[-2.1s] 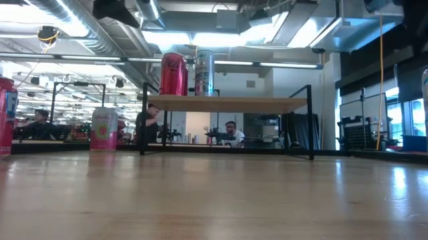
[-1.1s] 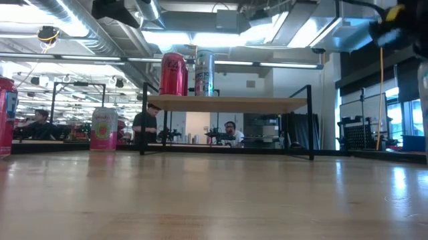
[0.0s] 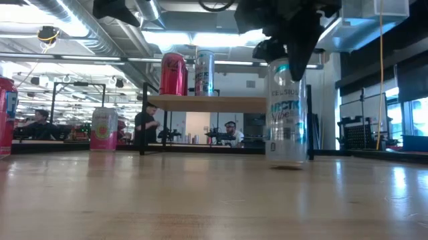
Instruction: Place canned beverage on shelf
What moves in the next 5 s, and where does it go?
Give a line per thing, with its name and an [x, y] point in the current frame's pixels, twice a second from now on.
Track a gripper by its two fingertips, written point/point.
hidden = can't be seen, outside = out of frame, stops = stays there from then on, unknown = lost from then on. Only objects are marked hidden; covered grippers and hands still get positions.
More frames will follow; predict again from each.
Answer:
silver Celsius Arctic Vibe can: [287, 112] [283, 114] [282, 114] [282, 114] [280, 114] [271, 106] [235, 45] [207, 38] [201, 66] stops
robot's left gripper: [140, 26]/[149, 2] [142, 24]/outside [144, 20]/outside [144, 18]/outside [144, 18]/outside [144, 18]/outside [143, 10]/outside [140, 3]/outside stops
robot's right gripper: [293, 82]/[281, 90] [301, 67]/[279, 83] [300, 29]/[293, 51] [317, 76]/[307, 92] [299, 107]/[290, 118] [260, 98]/[257, 110] [214, 22]/[218, 35] [197, 32]/[205, 40] [189, 59]/[197, 65] [186, 57]/[199, 66] [218, 24]/[225, 37]

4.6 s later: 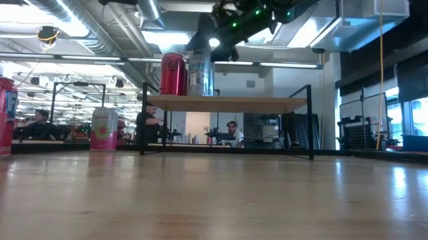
robot's left gripper: [137, 3]/outside [138, 2]/outside outside outside outside outside stops
robot's right gripper: [187, 49]/[202, 60] [235, 4]/[240, 24] outside outside outside outside outside outside outside outside outside

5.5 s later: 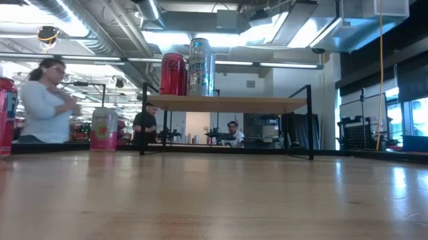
pink and white Spindrift can: hidden hidden [318, 109] [297, 110] [281, 118] [279, 124] [283, 124] [284, 124] [284, 124] [280, 123] [278, 125]
robot's right gripper: outside outside [405, 98]/[355, 94] [283, 101]/[266, 103] [291, 112]/[268, 116] [289, 116]/[267, 118] [297, 115]/[268, 114] [301, 53]/[283, 71] [311, 69]/[316, 101] [287, 96]/[298, 119] [286, 113]/[299, 124]

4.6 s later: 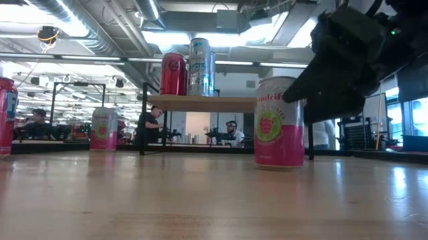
pink and white Spindrift can: [280, 123] [278, 125] [278, 125] [277, 126] [274, 126] [269, 124] [255, 56] [243, 51] [231, 76] stops
robot's right gripper: [282, 102]/[293, 123] [286, 110]/[299, 123] [280, 113]/[296, 127] [276, 109]/[293, 122] [260, 114]/[277, 125] [238, 120]/[255, 129] [228, 47]/[239, 61] [225, 37]/[233, 46] [214, 71]/[222, 78] [214, 74]/[223, 80] [216, 60]/[227, 68]

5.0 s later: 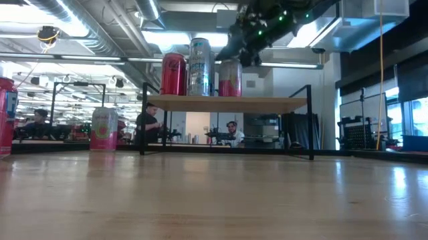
pink and white Spindrift can: [104, 129] [104, 129] [104, 129] [104, 129] [104, 129] [104, 129] [104, 129] [106, 128] [111, 126] [120, 132] [138, 141]
robot's left gripper: outside outside [152, 0]/outside [156, 13]/outside [134, 46]/[155, 35] [102, 75]/[125, 76] [92, 99]/[115, 101] [94, 114]/[118, 115] [91, 131]/[113, 131] [109, 108]/[120, 107] [123, 77]/[129, 76]
robot's right gripper: [216, 60]/[227, 68] [242, 26]/[249, 42] [244, 30]/[247, 49] [235, 61]/[237, 74] [269, 21]/[269, 34] [268, 35]/[269, 46] [263, 47]/[265, 57] stops

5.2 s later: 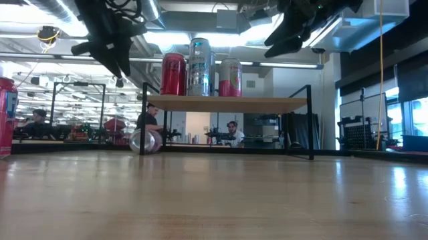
pink and white Spindrift can: [146, 141] [146, 141] [146, 141] [146, 141] [145, 141] [144, 141] [130, 141] [115, 140] [105, 140] [96, 140] [90, 139]
robot's left gripper: [122, 77]/[128, 76] [100, 94]/[117, 93] [109, 117]/[123, 113] [124, 132]/[134, 127] [139, 131]/[142, 128] [144, 130]/[146, 129] [126, 116]/[128, 114] [111, 120]/[121, 115] [102, 123]/[117, 120] [104, 119]/[122, 117] [94, 105]/[112, 106]
robot's right gripper: [264, 45]/[265, 56] [268, 49]/[268, 61] [268, 49]/[268, 61] [267, 49]/[268, 61] [267, 49]/[269, 61] [267, 48]/[268, 61] [266, 48]/[268, 61] [267, 44]/[267, 59] [267, 43]/[267, 59] [269, 42]/[268, 59] [273, 45]/[271, 62]

